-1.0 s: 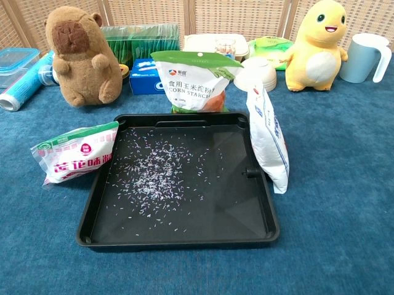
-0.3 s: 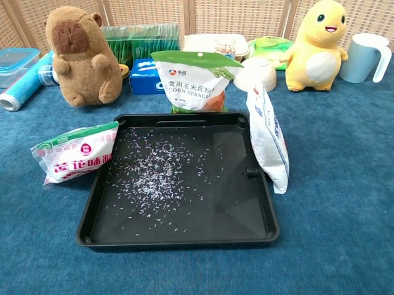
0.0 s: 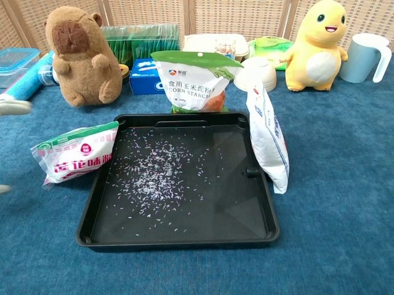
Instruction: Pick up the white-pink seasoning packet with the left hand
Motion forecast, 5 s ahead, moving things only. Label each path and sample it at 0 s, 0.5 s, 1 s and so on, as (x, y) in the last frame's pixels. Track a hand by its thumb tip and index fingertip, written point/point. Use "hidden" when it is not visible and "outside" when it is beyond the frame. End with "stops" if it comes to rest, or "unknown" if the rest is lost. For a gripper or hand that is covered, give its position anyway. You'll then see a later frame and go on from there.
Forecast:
white-pink seasoning packet: (76, 154) (76, 154) (76, 154) (72, 150) (53, 133) (32, 108) (44, 98) (58, 95) (75, 104) (72, 99) (43, 98)
left robot hand: (10, 188)/(31, 108) (49, 188)/(66, 114) (75, 187)/(87, 118) (83, 179)/(85, 122) (64, 157)/(64, 113) (33, 129)/(48, 86) (28, 109)/(62, 85) (44, 94)/(75, 75) (62, 100)/(87, 83) (61, 113)/(86, 87) (53, 124)/(57, 79)

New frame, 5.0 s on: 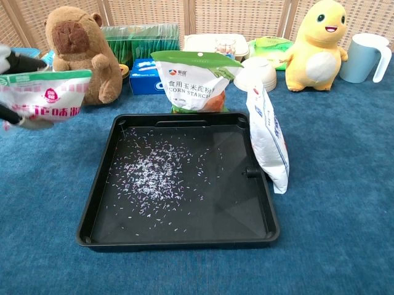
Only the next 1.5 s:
white-pink seasoning packet: (43, 98) (57, 126) (80, 148) (52, 163)
left robot hand: (53, 124)/(57, 79) (75, 152)/(67, 107) (79, 167)/(83, 103) (33, 173)/(46, 100)

